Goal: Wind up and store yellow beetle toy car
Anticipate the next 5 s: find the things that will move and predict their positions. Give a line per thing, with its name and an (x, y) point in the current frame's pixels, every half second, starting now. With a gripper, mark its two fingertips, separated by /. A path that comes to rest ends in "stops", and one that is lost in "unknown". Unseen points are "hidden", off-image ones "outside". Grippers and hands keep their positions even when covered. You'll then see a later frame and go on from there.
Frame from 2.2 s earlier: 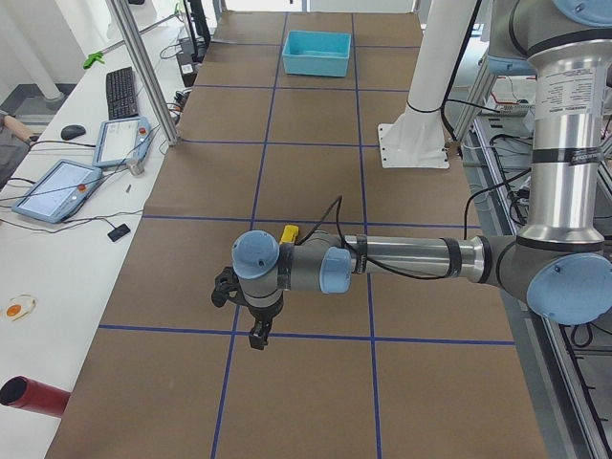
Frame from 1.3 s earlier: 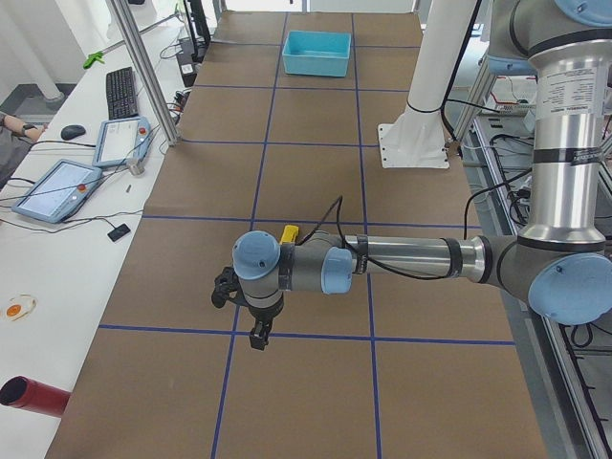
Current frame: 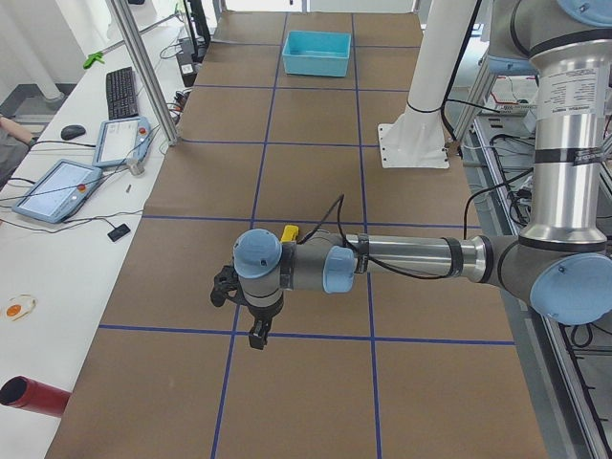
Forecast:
robot's left gripper: (263, 341)/(275, 307) (262, 340)/(274, 306) (262, 340)/(274, 306) (262, 338)/(274, 304) (261, 337)/(273, 303) (260, 337)/(273, 303) (260, 336)/(273, 303) (255, 326)/(269, 294) (249, 287)/(270, 261) (249, 250)/(275, 232) (249, 239)/(277, 227)

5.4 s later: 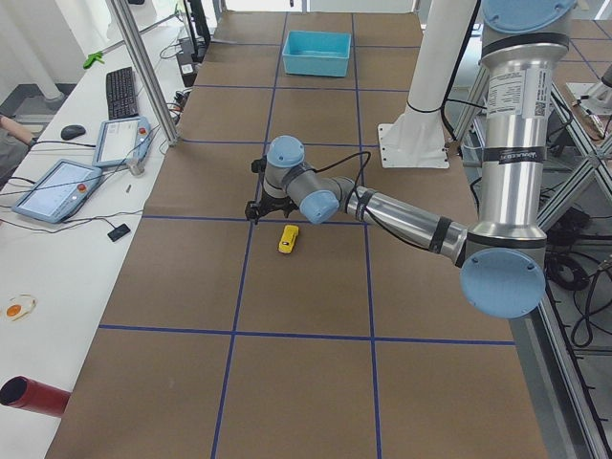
robot's left gripper: (256, 222)/(284, 217) (272, 216)/(299, 214) (281, 207)/(307, 204) (291, 207)/(316, 209) (295, 216)/(320, 217) (290, 223)/(315, 225) (286, 222)/(311, 226) (284, 224)/(308, 229) (275, 226)/(300, 231) stops

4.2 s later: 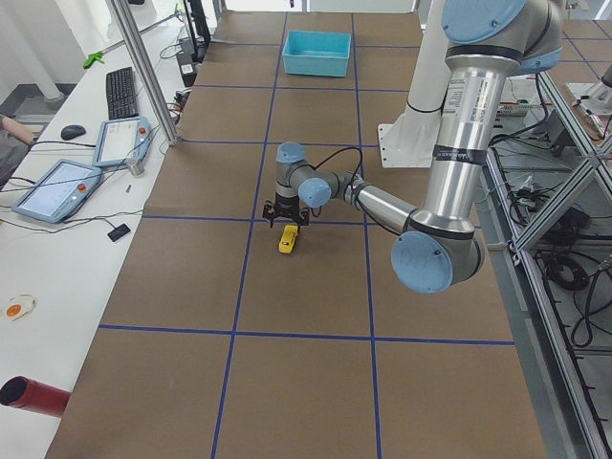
robot's left gripper: (273, 227)/(297, 231) (272, 225)/(296, 230) (274, 225)/(298, 230) (275, 228)/(299, 232) (278, 230)/(300, 234) (281, 230)/(298, 234) (283, 229)/(300, 233) (285, 228)/(299, 231) (284, 225)/(297, 228) (286, 226)/(300, 229) (285, 221)/(298, 224)

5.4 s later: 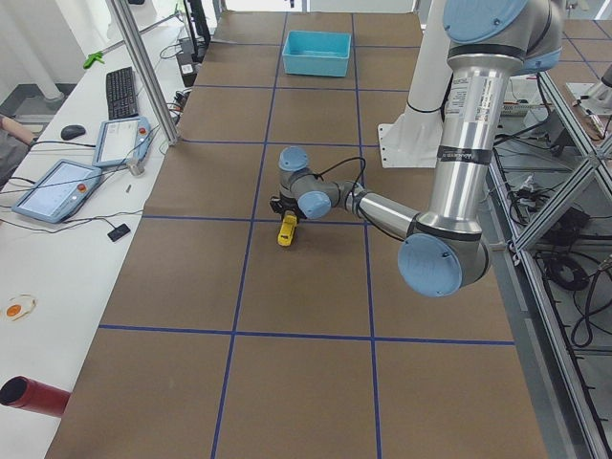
yellow beetle toy car: (287, 229) (287, 232) (288, 234) (288, 236) (289, 242) (291, 247) (291, 251) (291, 255) (291, 259) (291, 263) (292, 267)
robot's left gripper: (284, 219)/(297, 222) (285, 218)/(298, 221) (285, 221)/(299, 223) (284, 225)/(298, 227) (285, 230)/(299, 232) (287, 235)/(301, 237) (286, 240)/(300, 241) (286, 243)/(300, 244) (286, 247)/(300, 248) (286, 251)/(300, 252) (287, 254)/(301, 255)

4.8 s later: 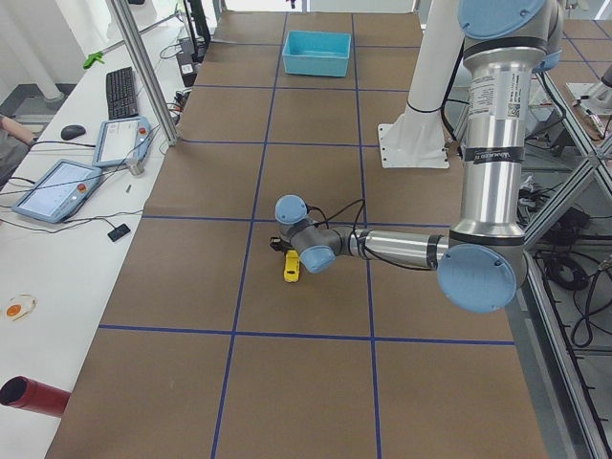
yellow beetle toy car: (292, 266) (292, 268) (292, 271) (293, 260) (298, 217) (305, 165) (311, 113) (314, 88) (315, 82) stops
robot's left gripper: (287, 253)/(301, 254) (287, 254)/(301, 256) (287, 258)/(301, 259) (286, 259)/(300, 260) (280, 255)/(305, 258) (280, 256)/(306, 258) (278, 250)/(304, 249) (273, 254)/(298, 246) (274, 268)/(296, 252) (275, 286)/(293, 263) (277, 297)/(288, 269)
robot's right gripper: (295, 14)/(289, 8) (295, 14)/(289, 8) (295, 14)/(289, 8) (295, 14)/(290, 8) (295, 15)/(290, 9) (295, 15)/(290, 9) (296, 16)/(290, 10) (296, 17)/(290, 11) (296, 17)/(289, 10) (293, 15)/(285, 9) (287, 19)/(276, 13)

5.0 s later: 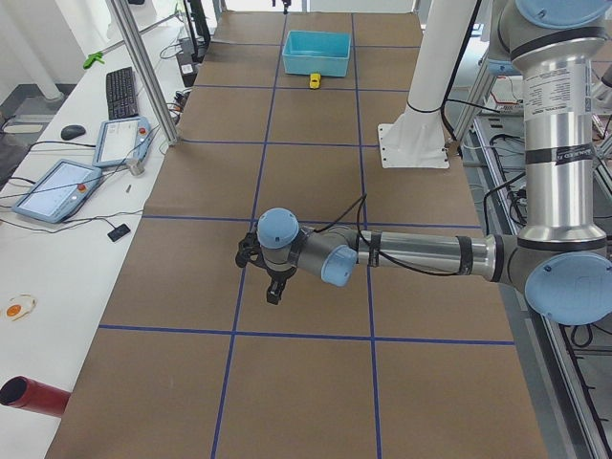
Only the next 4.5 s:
robot's left gripper: (277, 297)/(289, 269) (278, 295)/(285, 264) (278, 308)/(287, 275) (282, 337)/(294, 303) (282, 348)/(293, 313) (281, 346)/(292, 311) (282, 345)/(293, 310) stops
robot's right gripper: (287, 19)/(276, 12) (281, 29)/(267, 23) (294, 53)/(277, 50) (311, 67)/(292, 68) (313, 68)/(295, 69) (321, 73)/(303, 76) (322, 76)/(304, 80) stops

